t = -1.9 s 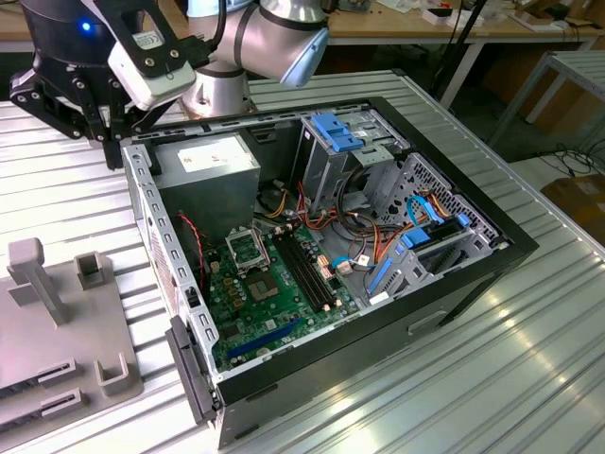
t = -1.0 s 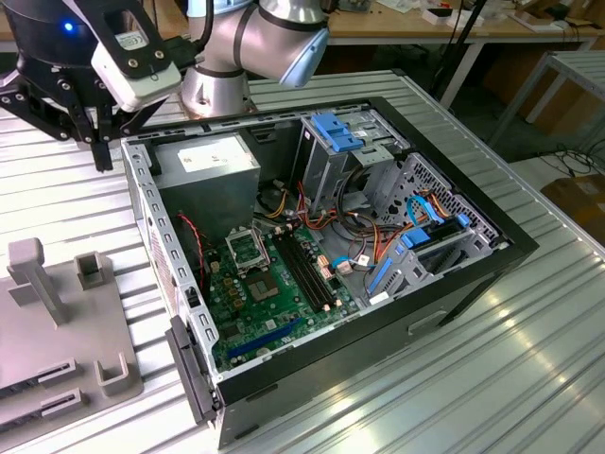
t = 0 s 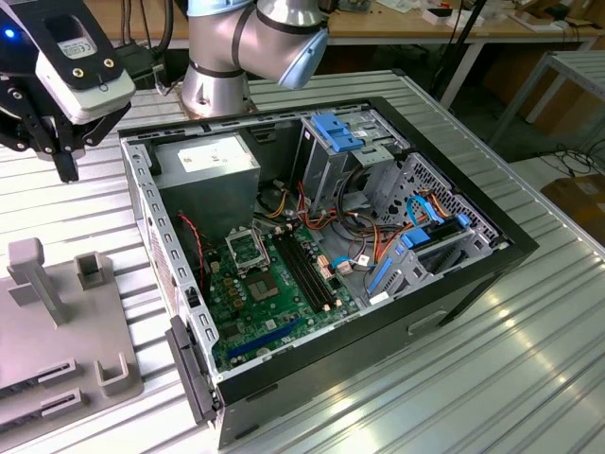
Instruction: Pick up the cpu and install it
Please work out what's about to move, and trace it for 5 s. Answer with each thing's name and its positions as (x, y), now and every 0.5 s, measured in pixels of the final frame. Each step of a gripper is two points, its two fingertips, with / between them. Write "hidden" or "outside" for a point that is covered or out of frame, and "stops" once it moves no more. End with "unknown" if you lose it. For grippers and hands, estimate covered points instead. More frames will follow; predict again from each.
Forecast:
gripper: (70, 174)/(70, 174) (70, 174)/(70, 174) (70, 175)/(69, 175) (63, 184)/(62, 184) (50, 194)/(49, 194) (39, 199)/(38, 199) (24, 203)/(24, 203) (13, 206)/(12, 207) outside outside outside

